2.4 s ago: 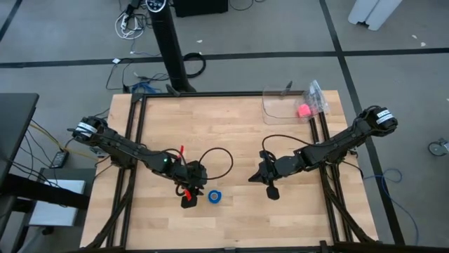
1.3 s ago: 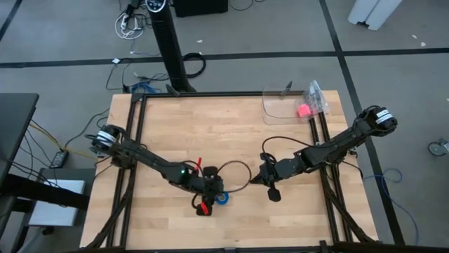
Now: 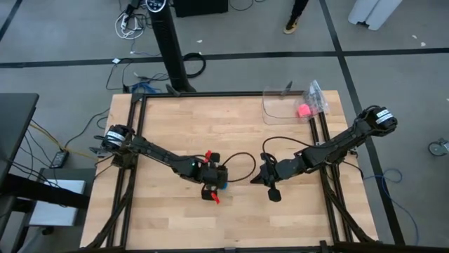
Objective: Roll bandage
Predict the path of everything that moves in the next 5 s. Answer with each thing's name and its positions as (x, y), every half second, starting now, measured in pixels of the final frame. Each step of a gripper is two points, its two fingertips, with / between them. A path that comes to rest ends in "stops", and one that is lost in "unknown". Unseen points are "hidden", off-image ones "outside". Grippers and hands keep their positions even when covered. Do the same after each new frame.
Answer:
clear plastic zip bag: hidden hidden hidden (186, 4) (188, 9) (191, 57) (195, 117) (196, 127) stops
robot's left gripper: (221, 175)/(221, 177) (218, 167)/(217, 173) (229, 176)/(228, 184) (237, 196)/(234, 205) (220, 206)/(217, 212) (204, 200)/(204, 202) (203, 198)/(203, 199) (202, 195)/(202, 196) (202, 195)/(201, 198) (209, 197)/(208, 197) (212, 188)/(212, 189)
robot's right gripper: (251, 183)/(251, 183) (251, 182)/(251, 181) (251, 182)/(251, 180) (249, 185)/(248, 183) (232, 189)/(232, 189) (227, 184)/(227, 184) (227, 184)/(227, 184) (227, 186)/(227, 186) (227, 188)/(227, 188) (228, 187)/(228, 187) (225, 179)/(225, 178)

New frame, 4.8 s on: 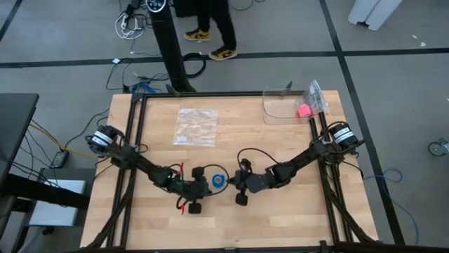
robot's left gripper: (212, 193)/(212, 193) (201, 172)/(201, 173) (193, 145)/(194, 150) (194, 141)/(194, 147) (194, 140)/(194, 145) (195, 140)/(195, 143) stops

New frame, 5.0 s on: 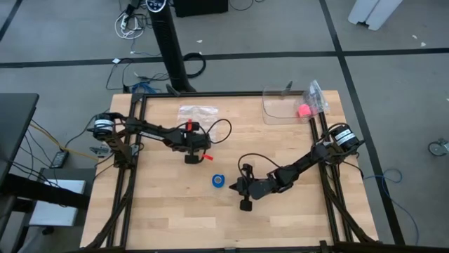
clear plastic zip bag: (197, 124) (201, 131) (211, 141) (211, 141) (211, 141) (211, 141) (211, 141) (211, 142) (211, 144) (212, 150) (212, 157)
robot's left gripper: (198, 140)/(198, 143) (201, 148)/(201, 148) (212, 156)/(212, 156) (208, 172)/(208, 172) (203, 185)/(203, 185) (198, 184)/(198, 184) (198, 172)/(198, 172) stops
robot's right gripper: (230, 188)/(230, 187) (232, 190)/(232, 190) (237, 184)/(237, 180) (237, 180)/(238, 172) (227, 167)/(229, 159) (220, 163)/(222, 156) (217, 162)/(218, 155) (211, 159)/(211, 152) (210, 163)/(210, 157) (210, 170)/(210, 164) (212, 178)/(211, 170)

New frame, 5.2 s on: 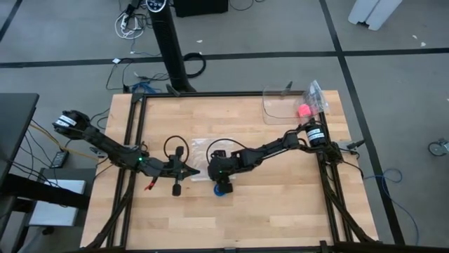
clear plastic zip bag: (213, 160) (213, 160) (214, 160) (213, 158) (216, 158) (217, 162) (216, 165) (216, 166) (218, 167) (222, 167) (225, 167)
robot's left gripper: (200, 173)/(200, 173) (200, 173)/(200, 173) (200, 174)/(200, 174) (201, 172)/(201, 173) (204, 164)/(205, 167) (193, 162)/(195, 172) (196, 163)/(198, 172) (197, 162)/(200, 171) (205, 161)/(207, 169) stops
robot's right gripper: (214, 180)/(213, 172) (221, 175)/(220, 166) (227, 182)/(226, 175) (228, 175)/(228, 175) (230, 155)/(230, 155) (234, 156)/(234, 156) (234, 158)/(234, 158) (234, 159)/(234, 159) (233, 159)/(233, 159) (237, 186)/(235, 178) (226, 189)/(225, 180)

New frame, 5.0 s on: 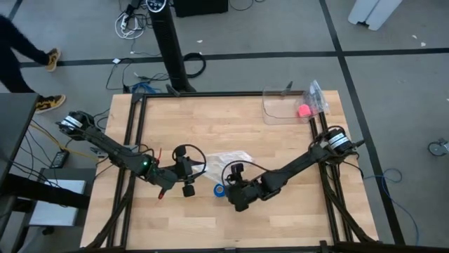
clear plastic zip bag: (225, 167) (218, 168) (214, 170) (215, 171) (217, 171) (217, 172) (218, 174) (218, 175) (218, 176) (215, 178) (216, 180)
robot's left gripper: (205, 164)/(206, 171) (205, 168)/(206, 175) (196, 172)/(196, 178) (184, 157)/(188, 170) (187, 160)/(190, 173) (194, 169)/(194, 172) (195, 171)/(195, 171) (193, 175)/(193, 175) (193, 176)/(193, 176) stops
robot's right gripper: (226, 189)/(225, 180) (226, 175)/(225, 174) (238, 161)/(238, 161) (247, 159)/(247, 159) (246, 166)/(246, 166) (245, 168)/(245, 168) (252, 174)/(252, 166) (248, 171)/(249, 162) (242, 171)/(242, 166) (235, 171)/(235, 171) (230, 174)/(230, 174)

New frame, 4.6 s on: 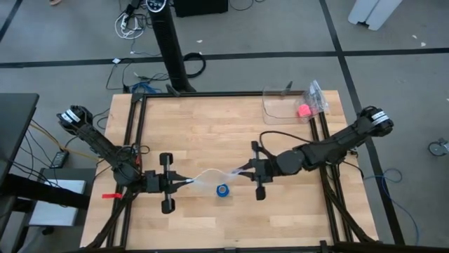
clear plastic zip bag: (214, 179) (216, 181) (217, 176) (218, 176) (218, 177) (220, 179) (223, 181) (225, 178) (229, 165) (225, 145) (221, 141)
robot's left gripper: (193, 181)/(193, 181) (195, 177)/(195, 177) (197, 172)/(197, 172) (195, 172)/(195, 173) (195, 173)/(195, 173) (200, 177)/(200, 177) (221, 174)/(221, 175) (231, 174)/(231, 174) (224, 161)/(224, 161) (215, 148)/(215, 148) (212, 147)/(212, 147)
robot's right gripper: (233, 172)/(233, 172) (232, 173)/(232, 173) (234, 176)/(234, 174) (240, 182)/(240, 174) (238, 178)/(238, 173) (234, 176)/(234, 176) (230, 173)/(230, 173) (230, 172)/(229, 172) (239, 168)/(239, 162) (251, 160)/(253, 152) (232, 197)/(231, 189)

